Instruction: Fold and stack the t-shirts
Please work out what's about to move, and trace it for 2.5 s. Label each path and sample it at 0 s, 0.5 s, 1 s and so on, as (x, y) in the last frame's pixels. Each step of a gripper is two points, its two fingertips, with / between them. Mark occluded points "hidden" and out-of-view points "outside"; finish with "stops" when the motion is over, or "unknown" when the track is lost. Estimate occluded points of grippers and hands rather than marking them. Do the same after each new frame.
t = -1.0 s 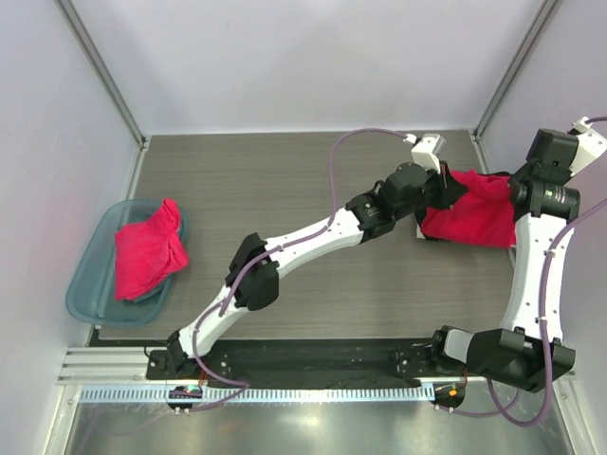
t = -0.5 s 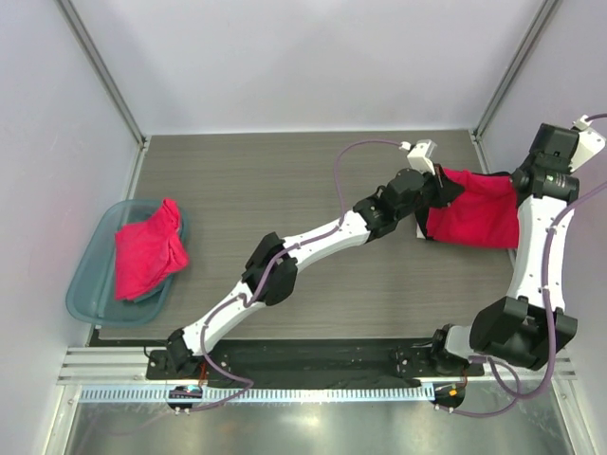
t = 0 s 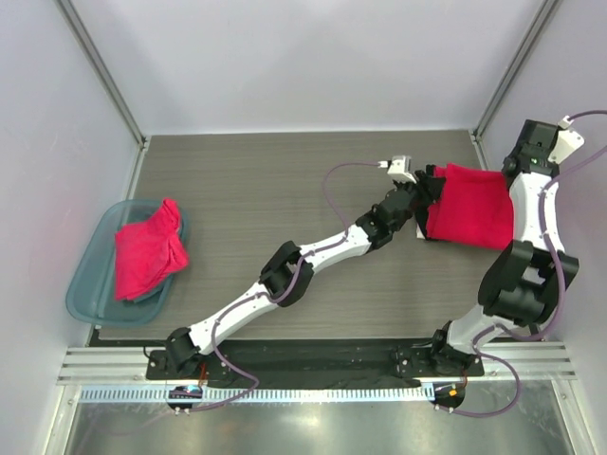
robot's left gripper: (434, 172)/(444, 172) (391, 142)/(420, 141) (350, 136)/(380, 135) (282, 213)/(311, 208) (262, 230)/(291, 224) (257, 232)/(287, 230)
robot's right gripper: (519, 177)/(524, 181) (516, 152)/(540, 175) (428, 137)/(457, 150) (372, 207)/(401, 213) (373, 208)/(402, 217) (372, 209)/(402, 218)

